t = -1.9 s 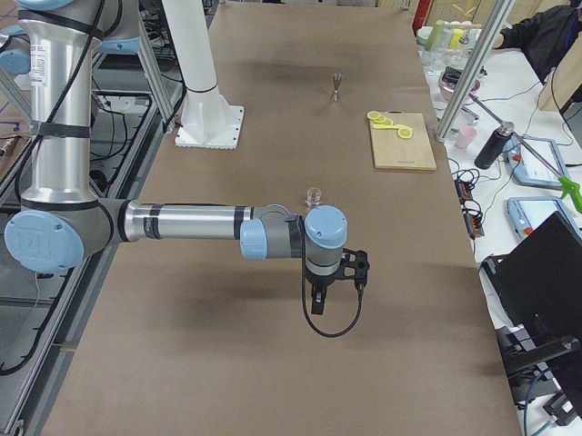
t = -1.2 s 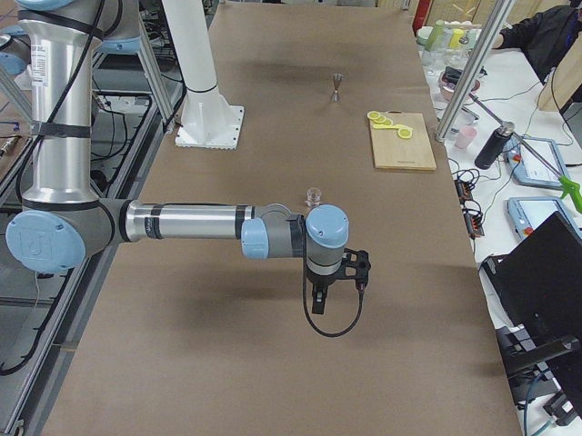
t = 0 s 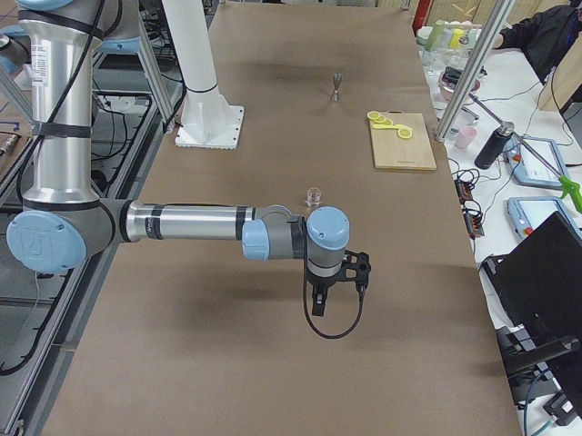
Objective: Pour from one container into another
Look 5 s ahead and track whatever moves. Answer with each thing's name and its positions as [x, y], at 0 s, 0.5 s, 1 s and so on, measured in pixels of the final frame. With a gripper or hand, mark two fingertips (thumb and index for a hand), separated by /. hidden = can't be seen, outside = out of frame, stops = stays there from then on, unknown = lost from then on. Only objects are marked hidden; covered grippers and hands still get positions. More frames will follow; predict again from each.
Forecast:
hand on the left: [492, 44]/[489, 46] [492, 44]/[489, 46] [517, 34]/[516, 36] [545, 24]/[546, 24] [573, 14]/[576, 12] outside outside outside outside outside outside
robot's left gripper: outside/[320, 4] outside/[320, 3] outside/[320, 3] outside/[320, 3] outside/[320, 3] outside/[322, 3] outside/[327, 2] outside/[335, 7] [346, 17]/[336, 25] [342, 38]/[331, 46] [328, 48]/[316, 58]
robot's right gripper: [321, 279]/[318, 310] [322, 279]/[318, 310] [321, 278]/[318, 310] [321, 278]/[318, 310] [321, 278]/[318, 309] [324, 277]/[321, 309] [344, 265]/[348, 295] [356, 232]/[368, 259] [345, 203]/[364, 222] [337, 199]/[358, 216] [323, 196]/[345, 209]

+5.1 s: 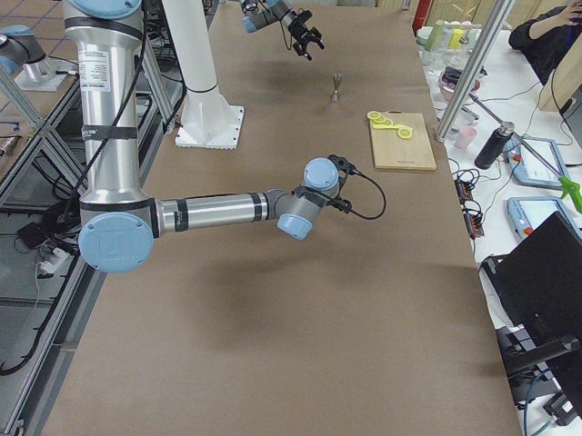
robot's left gripper: [324, 50]/[313, 61] [311, 52]/[301, 65] [306, 54]/[300, 67] [307, 58]/[302, 73] [313, 63]/[311, 77] [320, 67]/[320, 79] [322, 74]/[323, 86] [327, 81]/[328, 93] [335, 81]/[337, 93] [339, 79]/[341, 90] [341, 84]/[342, 90]
robot's right gripper: [318, 195]/[341, 208] [305, 193]/[328, 204] [301, 191]/[324, 202] [307, 206]/[333, 209] [313, 207]/[339, 209] [310, 201]/[334, 203] [308, 201]/[332, 202] [306, 200]/[330, 201] [303, 199]/[326, 199] stops

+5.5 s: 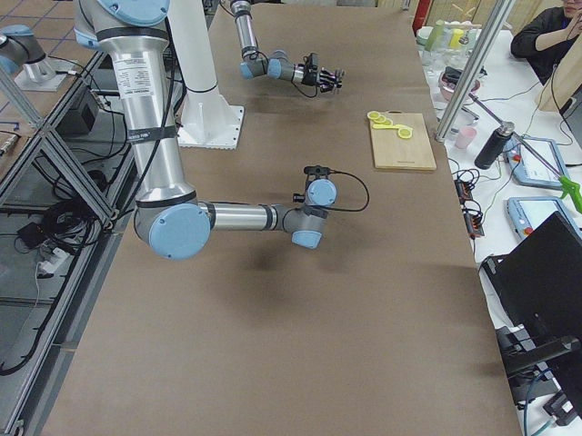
steel jigger: [337, 82] [336, 80] [336, 78] [335, 76] [335, 79] [334, 82] [323, 89] [317, 89] hidden hidden hidden
hand on the left: outside outside outside [576, 20]/[580, 17] [575, 22]/[579, 22] [573, 25]/[577, 28] [555, 37]/[552, 48] [552, 40]/[547, 51] [537, 35]/[533, 42] [521, 30]/[517, 30] [506, 30]/[502, 29]
robot's left gripper: [343, 82]/[343, 85] [345, 68]/[345, 72] [343, 71]/[343, 75] [342, 78]/[340, 81] [342, 82]/[340, 86] [342, 83]/[340, 86] [331, 90]/[329, 94] [322, 93]/[320, 96] [327, 90]/[324, 94] [324, 105]/[321, 108] [323, 108]/[320, 112]
robot's right gripper: [302, 200]/[321, 201] [304, 200]/[319, 201] [312, 196]/[325, 196] [322, 191]/[335, 192] [327, 179]/[340, 179] [332, 160]/[345, 161] [332, 149]/[346, 151] [329, 140]/[343, 143] [325, 132]/[338, 135] [323, 120]/[337, 123] [319, 115]/[332, 118]

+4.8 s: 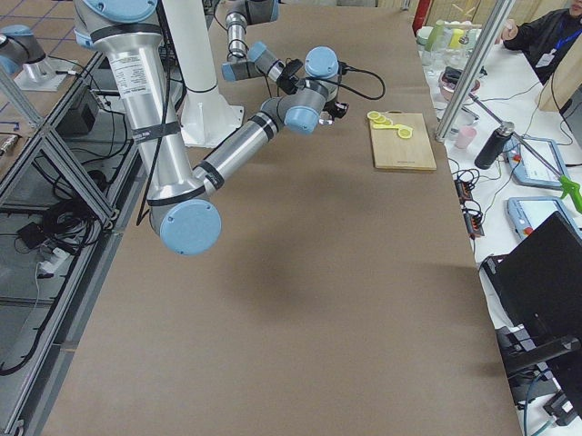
small clear glass cup: [326, 116] [326, 113] [322, 111] [319, 109] [315, 107] [319, 103] [324, 99] [328, 95] [326, 96] [323, 97] [321, 98]
hand on the left: [510, 26]/[507, 22] [497, 38]/[493, 42] [501, 35]/[496, 38] [507, 29]/[501, 31] [513, 24]/[505, 25] [515, 23]/[506, 24] stops
robot's right gripper: [320, 116]/[333, 119] [320, 114]/[333, 116] [314, 114]/[327, 116] [311, 110]/[324, 112] [308, 110]/[321, 112] [309, 112]/[322, 113] [314, 110]/[327, 111] [321, 102]/[334, 103] [320, 102]/[332, 103] [315, 103]/[328, 104] [313, 107]/[325, 108]

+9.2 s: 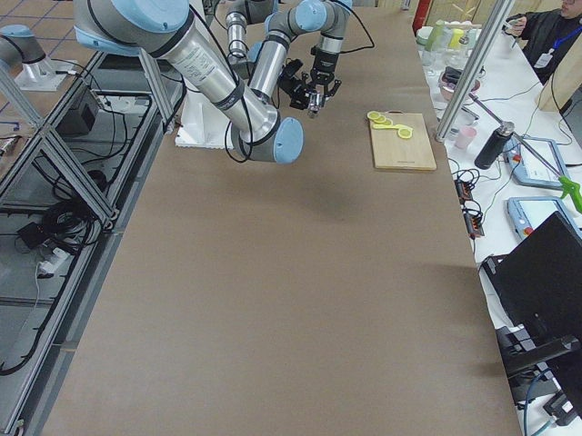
small clear glass cup: [316, 99] [319, 97] [321, 94] [326, 97] [332, 102] [337, 110] [340, 126] [338, 144] [336, 158] [336, 171] [337, 183]
robot's right gripper: [308, 105]/[321, 108] [308, 105]/[321, 107] [311, 101]/[324, 103] [315, 101]/[328, 103] [322, 106]/[335, 107] [331, 115]/[345, 115] [333, 130]/[347, 130] [331, 147]/[345, 147] [329, 159]/[343, 160] [328, 171]/[342, 172] [329, 184]/[343, 184]

